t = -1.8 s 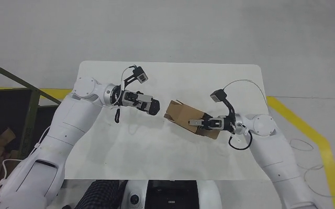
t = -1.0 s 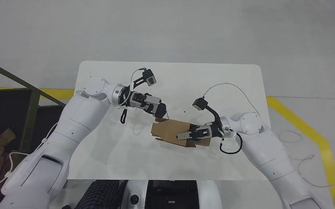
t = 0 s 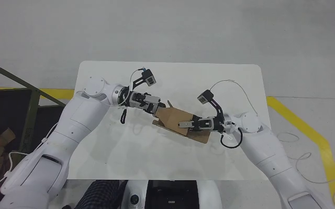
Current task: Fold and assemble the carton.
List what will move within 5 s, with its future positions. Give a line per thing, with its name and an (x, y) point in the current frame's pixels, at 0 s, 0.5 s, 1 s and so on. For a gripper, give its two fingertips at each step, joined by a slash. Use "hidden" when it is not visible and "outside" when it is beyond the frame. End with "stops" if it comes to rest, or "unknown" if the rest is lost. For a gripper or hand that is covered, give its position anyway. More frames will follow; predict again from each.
brown cardboard carton: (180, 123) (184, 115) (186, 109) (186, 109) (187, 117) (183, 123) (178, 125) (177, 125) (180, 124) (178, 127) (172, 134)
robot's left gripper: (165, 113)/(159, 101) (166, 115)/(160, 103) (168, 117)/(162, 104) (167, 114)/(160, 102) (156, 110)/(147, 98) (160, 114)/(153, 101) (165, 114)/(158, 101) (166, 114)/(160, 101) (166, 113)/(159, 99) (161, 109)/(153, 95) (165, 107)/(157, 94)
robot's right gripper: (179, 125)/(178, 125) (183, 110)/(183, 111) (181, 106)/(181, 106) (183, 108)/(183, 108) (186, 116)/(186, 116) (182, 126)/(181, 126) (177, 128)/(177, 128) (173, 127)/(173, 127) (175, 124)/(174, 124) (177, 132)/(176, 132) (169, 136)/(169, 136)

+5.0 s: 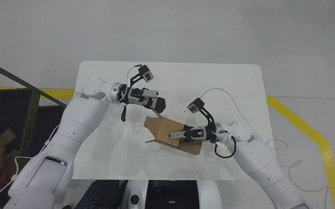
brown cardboard carton: (172, 134) (176, 126) (176, 127) (186, 118) (187, 117) (181, 123) (181, 126) (183, 126) stops
robot's left gripper: (165, 107)/(157, 94) (164, 110)/(155, 97) (169, 111)/(161, 97) (163, 110)/(153, 97) (162, 112)/(152, 99) (163, 111)/(154, 97) (165, 112)/(155, 99) (169, 116)/(161, 102) (172, 118)/(165, 103) (168, 114)/(159, 99) (166, 113)/(156, 99)
robot's right gripper: (169, 136)/(169, 136) (173, 124)/(173, 124) (172, 124)/(172, 124) (183, 116)/(183, 116) (188, 109)/(188, 109) (176, 122)/(176, 122) (175, 126)/(175, 126) (179, 124)/(179, 125) (182, 124)/(182, 125) stops

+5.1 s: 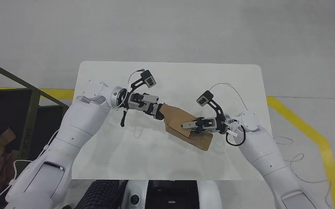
brown cardboard carton: (185, 127) (184, 128) (185, 128) (186, 129) (187, 132) (186, 135) stops
robot's left gripper: (166, 114)/(157, 99) (171, 117)/(163, 101) (172, 117)/(165, 101) (170, 114)/(162, 100) (155, 97)/(154, 97) (158, 93)/(159, 101) (158, 92)/(159, 101) (163, 90)/(164, 107) (168, 94)/(165, 116) (165, 88)/(161, 116) (165, 86)/(163, 119)
robot's right gripper: (181, 126)/(181, 126) (180, 127)/(180, 127) (181, 127)/(181, 127) (182, 127)/(181, 127) (185, 131)/(185, 131) (183, 134)/(183, 135) (183, 134)/(183, 135) (183, 137)/(183, 137) (183, 134)/(183, 134) stops

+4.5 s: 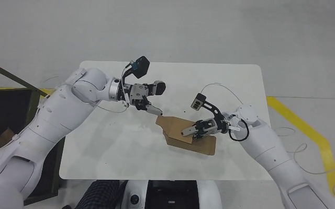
brown cardboard carton: (184, 135) (185, 135) (185, 135) (185, 135) (188, 136) (189, 136) (190, 137) (190, 137) (190, 137) (191, 137) (193, 137)
robot's left gripper: (165, 88)/(161, 116) (165, 86)/(163, 119) (165, 86)/(165, 118) (161, 91)/(161, 121) (165, 99)/(165, 126) (168, 102)/(168, 130) (172, 103)/(171, 130) (175, 104)/(174, 131) (177, 103)/(176, 130) (174, 102)/(174, 128) (171, 105)/(168, 136)

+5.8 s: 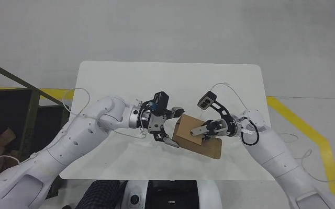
brown cardboard carton: (195, 136) (193, 132) (191, 129) (191, 129) (190, 128) (188, 125) (185, 121) (182, 118) (180, 116) (185, 120) (188, 121)
robot's left gripper: (183, 112)/(178, 148) (179, 110)/(173, 146) (178, 110)/(172, 145) (177, 112)/(170, 145) (178, 117)/(173, 142) (178, 116)/(173, 140) (172, 111)/(167, 134) (167, 108)/(163, 132) (168, 108)/(164, 132) (173, 111)/(169, 135) (175, 112)/(171, 135)
robot's right gripper: (191, 133)/(191, 133) (190, 128)/(190, 128) (185, 127)/(185, 127) (184, 125)/(184, 125) (184, 125)/(184, 125) (193, 116)/(180, 128) (208, 109)/(190, 124) (205, 112)/(200, 116) (194, 116)/(194, 116) (183, 119)/(183, 119) (177, 120)/(177, 120)

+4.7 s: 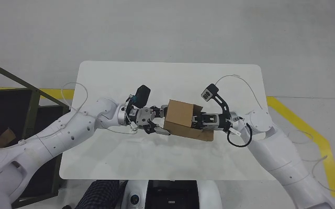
brown cardboard carton: (186, 120) (188, 121) (188, 122) (186, 122) (187, 121) (188, 122) (188, 123) (188, 124) (187, 121) (178, 115) (172, 115)
robot's left gripper: (174, 111)/(170, 135) (176, 112)/(172, 136) (176, 112)/(172, 135) (176, 112)/(172, 135) (175, 110)/(171, 133) (176, 111)/(173, 134) (176, 110)/(173, 133) (177, 111)/(173, 134) (176, 110)/(173, 132) (166, 104)/(164, 126) (159, 106)/(157, 128)
robot's right gripper: (180, 120)/(180, 120) (175, 121)/(175, 121) (174, 123)/(173, 123) (170, 123)/(170, 124) (179, 120)/(179, 120) (169, 124)/(169, 124) (175, 120)/(175, 120) (169, 124)/(169, 124) (171, 122)/(171, 122) (188, 112)/(188, 112) (201, 122)/(201, 122)

